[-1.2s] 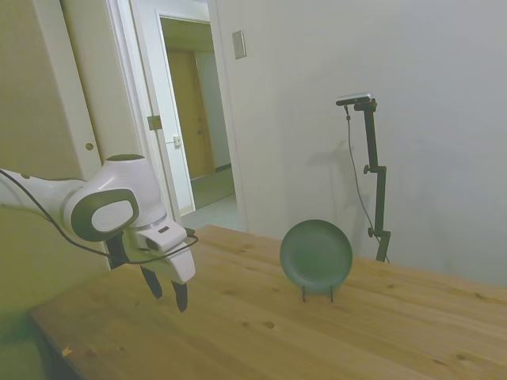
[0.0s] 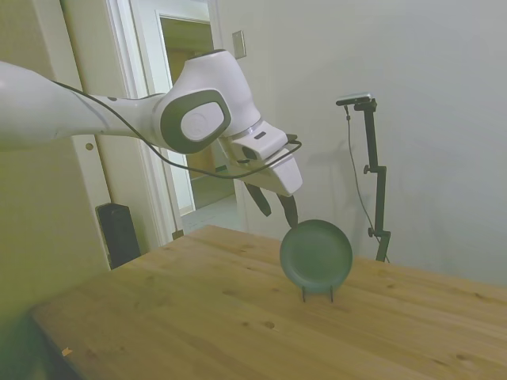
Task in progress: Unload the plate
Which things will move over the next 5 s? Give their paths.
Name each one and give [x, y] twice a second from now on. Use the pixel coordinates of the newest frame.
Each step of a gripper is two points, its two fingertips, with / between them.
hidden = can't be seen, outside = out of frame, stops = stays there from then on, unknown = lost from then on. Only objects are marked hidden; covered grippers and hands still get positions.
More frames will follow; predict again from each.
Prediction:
green plate: [316, 256] [316, 256] [316, 256] [316, 256] [316, 256] [316, 256] [316, 256] [316, 256] [315, 255] [316, 250] [305, 231]
gripper: [299, 229]/[275, 218] [322, 215]/[297, 205] [314, 219]/[292, 210] [305, 219]/[284, 210] [304, 231]/[284, 219] [307, 236]/[288, 224] [304, 232]/[285, 220] [300, 232]/[285, 223] [297, 232]/[287, 225] [292, 227]/[292, 227] [284, 208]/[284, 208]

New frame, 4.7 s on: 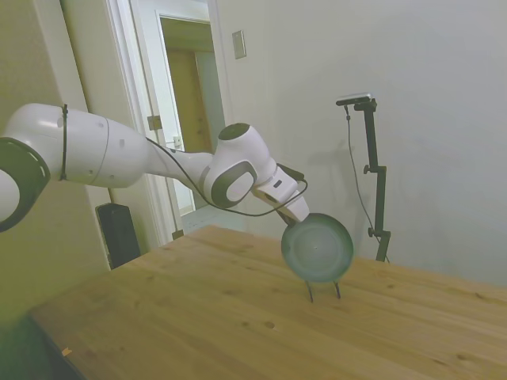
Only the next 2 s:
green plate: [317, 248] [296, 219] [258, 254] [262, 287] [265, 296]
gripper: [292, 223]/[292, 223] [269, 194]/[269, 194] [229, 222]/[229, 222] [241, 265]/[241, 265] [242, 272]/[242, 272]

